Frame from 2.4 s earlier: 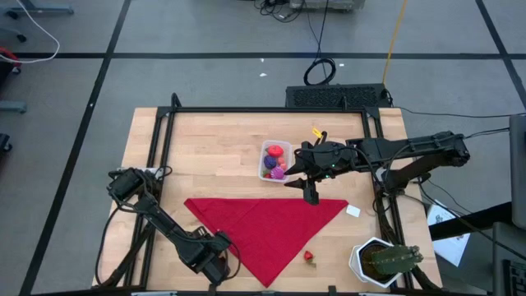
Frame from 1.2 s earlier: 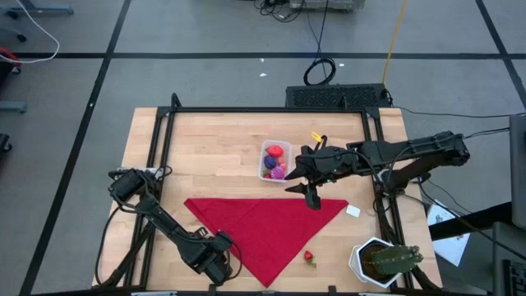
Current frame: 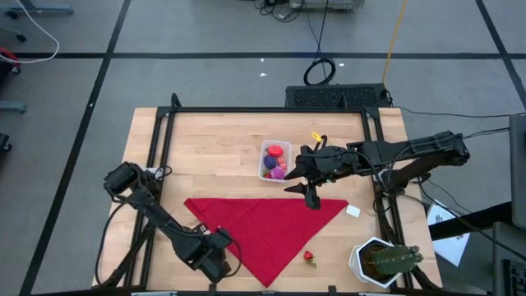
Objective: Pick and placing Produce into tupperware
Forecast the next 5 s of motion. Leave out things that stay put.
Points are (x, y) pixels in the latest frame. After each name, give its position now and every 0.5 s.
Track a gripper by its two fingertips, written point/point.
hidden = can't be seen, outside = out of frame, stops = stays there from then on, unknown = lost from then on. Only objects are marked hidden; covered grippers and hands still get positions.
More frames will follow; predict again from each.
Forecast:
robot's left gripper: (217, 246)/(221, 253) (219, 251)/(223, 260) (218, 248)/(224, 264) (221, 253)/(225, 270) (218, 251)/(218, 269) (219, 245)/(219, 263) (222, 246)/(221, 263) (224, 246)/(223, 263) (222, 246)/(221, 264) stops

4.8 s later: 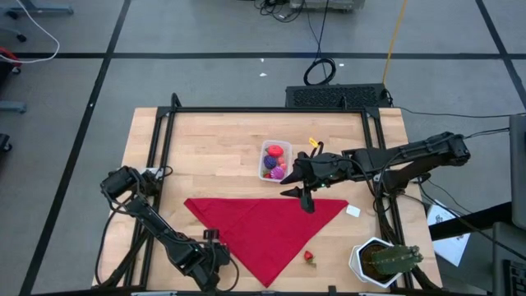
robot's left gripper: (220, 253)/(220, 261) (218, 253)/(218, 260) (221, 249)/(221, 256) (239, 215)/(239, 222) (264, 167)/(264, 174) (277, 163)/(277, 170) (276, 159)/(277, 165) (275, 158)/(276, 165) (275, 155)/(276, 168) (242, 123)/(247, 137) (214, 132)/(222, 145)
robot's right gripper: (281, 193)/(281, 184) (279, 192)/(278, 183) (280, 189)/(279, 179) (290, 180)/(289, 170) (294, 170)/(293, 159) (312, 133)/(313, 123) (313, 122)/(315, 112) (308, 124)/(310, 114) (308, 126)/(310, 115) (314, 172)/(312, 162) (308, 201)/(304, 191)

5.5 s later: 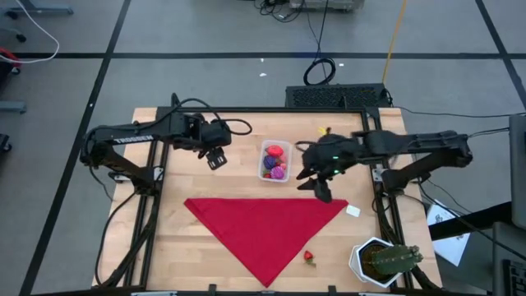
robot's right gripper: (298, 188)/(297, 179) (300, 208)/(299, 200) (308, 221)/(305, 212) (304, 217)/(301, 209) (312, 220)/(306, 213) (317, 229)/(310, 223) (315, 240)/(307, 234) (316, 245)/(310, 237) (313, 245)/(306, 238) (314, 254)/(306, 248) (313, 258)/(305, 253)

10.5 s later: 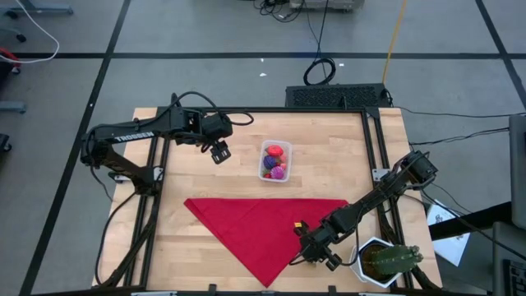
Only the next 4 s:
red strawberry with green stem: hidden hidden hidden (284, 175) (280, 156) (280, 154) stops
robot's right gripper: (310, 259)/(305, 253) (309, 258)/(304, 252) (301, 229)/(297, 223) (284, 179)/(283, 172) (279, 156)/(280, 149) (279, 156)/(280, 148) (279, 157)/(280, 148) (276, 159)/(278, 150) (281, 159)/(283, 152)

